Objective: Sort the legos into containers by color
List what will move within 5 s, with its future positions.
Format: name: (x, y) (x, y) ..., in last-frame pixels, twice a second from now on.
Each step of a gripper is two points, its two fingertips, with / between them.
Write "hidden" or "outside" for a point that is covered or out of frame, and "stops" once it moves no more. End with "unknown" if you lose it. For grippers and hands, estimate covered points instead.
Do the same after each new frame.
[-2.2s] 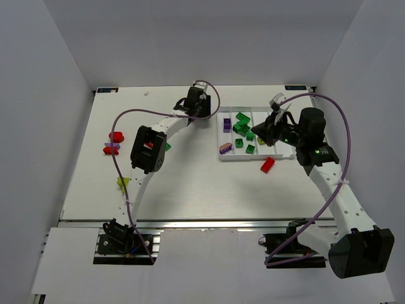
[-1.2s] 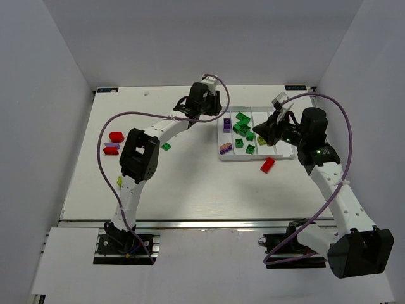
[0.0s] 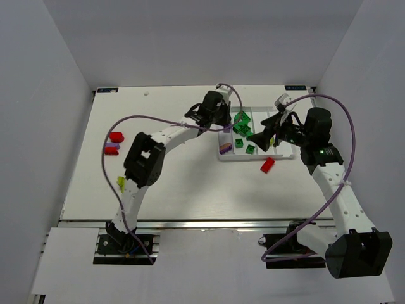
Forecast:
green square lego: hidden (166, 146) (166, 146) (167, 145) (190, 141) (213, 137) (232, 134) (241, 134) stops
robot's left gripper: (230, 118)/(230, 118) (165, 135)/(176, 131) (160, 148)/(172, 143) (160, 145)/(171, 139) (163, 145)/(169, 143) (203, 137)/(209, 136) (234, 130)/(240, 131) (236, 132)/(246, 134) (194, 122)/(215, 126) (160, 125)/(183, 126) (153, 123)/(172, 121)
robot's right gripper: (248, 136)/(259, 123) (244, 145)/(248, 136) (245, 143)/(249, 135) (245, 143)/(250, 134) (246, 142)/(251, 134) (250, 139)/(255, 130) (254, 135)/(258, 129) (255, 134)/(260, 128) (262, 132)/(276, 124) (272, 150)/(287, 149) (247, 160)/(258, 152)

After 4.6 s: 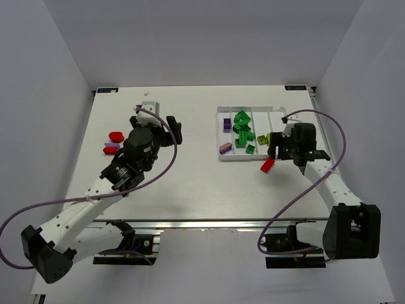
long lime lego: hidden hidden (125, 186) (125, 186) (125, 186) (127, 186) (135, 184) (150, 174) (190, 155) (209, 146) hidden
small lime lego: hidden hidden (121, 182) (121, 182) (121, 182) (124, 181) (132, 179) (147, 170) (189, 151) hidden hidden
robot's left gripper: (157, 122)/(180, 123) (155, 123)/(167, 122) (136, 147)/(151, 142) (127, 168)/(145, 159) (114, 177)/(132, 166) (117, 182)/(133, 174) (131, 179)/(139, 176) (146, 171)/(152, 168) (197, 146)/(202, 145) (211, 134)/(215, 133) (209, 135)/(213, 134)
robot's right gripper: (268, 151)/(283, 150) (241, 162)/(250, 153) (231, 180)/(235, 165) (232, 178)/(238, 162) (238, 168)/(247, 152) (239, 167)/(248, 151) (239, 167)/(248, 151) (238, 167)/(247, 152) (220, 176)/(228, 160) (203, 156)/(216, 148) (204, 143)/(216, 140)

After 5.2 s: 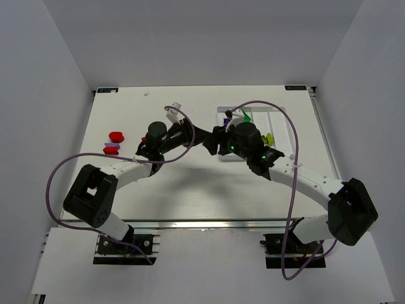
long lime lego: hidden (208, 143) (204, 144) hidden hidden hidden (258, 115) stops
small lime lego: hidden hidden (203, 133) (197, 127) (196, 125) (197, 127) (205, 129) (222, 131) (242, 129) hidden (262, 120)
robot's left gripper: (209, 135)/(213, 134) (208, 135)/(211, 134) (192, 125)/(195, 124) (190, 124)/(194, 122) (191, 124)/(194, 123) (193, 126)/(196, 124) (201, 129)/(204, 129) (216, 133)/(220, 133) (246, 122)/(251, 123) (253, 119)/(258, 120) (259, 116)/(264, 117)
robot's right gripper: (204, 143)/(215, 140) (205, 141)/(212, 139) (207, 144)/(213, 142) (245, 125)/(252, 125) (263, 108)/(270, 108) (254, 117)/(266, 117) (256, 107)/(260, 105) (255, 129)/(256, 128) (272, 125)/(272, 125) (276, 123)/(276, 123) (278, 123)/(278, 123)

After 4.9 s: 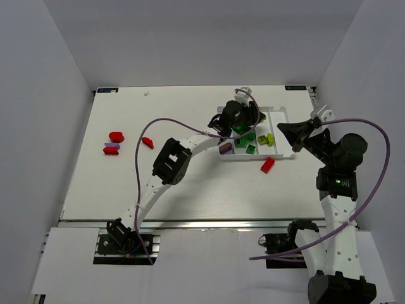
small lime lego: (262, 118) (263, 129) stops
robot's left gripper: (259, 115)/(264, 116) (256, 120)/(265, 121) (208, 96)/(211, 95) (125, 122)/(137, 114) (110, 137)/(126, 129) (106, 149)/(123, 141) (100, 150)/(119, 148) (101, 147)/(120, 149) (106, 143)/(122, 145) (107, 144)/(123, 145) (110, 145)/(121, 146)
robot's right gripper: (278, 123)/(278, 123) (279, 126)/(279, 126) (264, 137)/(268, 131) (244, 139)/(246, 136) stops

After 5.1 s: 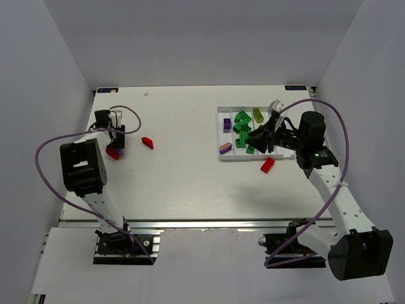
long red curved lego: (112, 153) (113, 157) (114, 161) (118, 161) (119, 161) (134, 153) (175, 141) (191, 135) stops
robot's left gripper: (110, 146)/(121, 147) (109, 150)/(124, 150) (107, 157)/(125, 156) (112, 157)/(129, 157) (113, 157)/(127, 157) (126, 152)/(140, 149) (173, 134)/(182, 133) (188, 128)/(195, 126) stops
robot's right gripper: (244, 139)/(248, 134) (245, 139)/(248, 134) (245, 140)/(249, 134) (246, 139)/(249, 134) (247, 139)/(250, 133) (247, 139)/(249, 134) (233, 146)/(235, 143) (193, 161)/(202, 152) (189, 145)/(202, 137) (186, 139)/(197, 132) (187, 136)/(195, 132)

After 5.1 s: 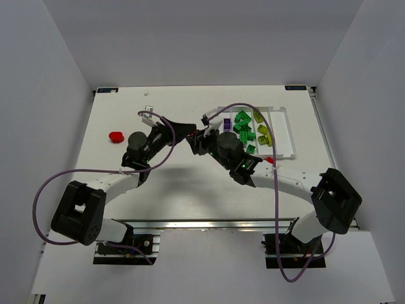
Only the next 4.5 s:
long red curved lego: (192, 135) (195, 136) (196, 137) (198, 138) (198, 141) (214, 133) (235, 122) (248, 121) (260, 120) (264, 120)
robot's left gripper: (190, 128)/(195, 126) (190, 130)/(195, 127) (191, 131)/(195, 129) (192, 132)/(196, 130) (192, 133)/(196, 131) (181, 125)/(186, 122) (189, 128)/(195, 125) (222, 128)/(234, 130) (221, 134)/(233, 138) (220, 133)/(234, 138)
robot's right gripper: (187, 136)/(195, 132) (190, 139)/(197, 134) (190, 140)/(197, 135) (192, 142)/(199, 136) (192, 143)/(199, 137) (192, 148)/(198, 142) (227, 126)/(234, 123) (255, 120)/(263, 118) (259, 120)/(266, 119) (260, 122)/(267, 120)

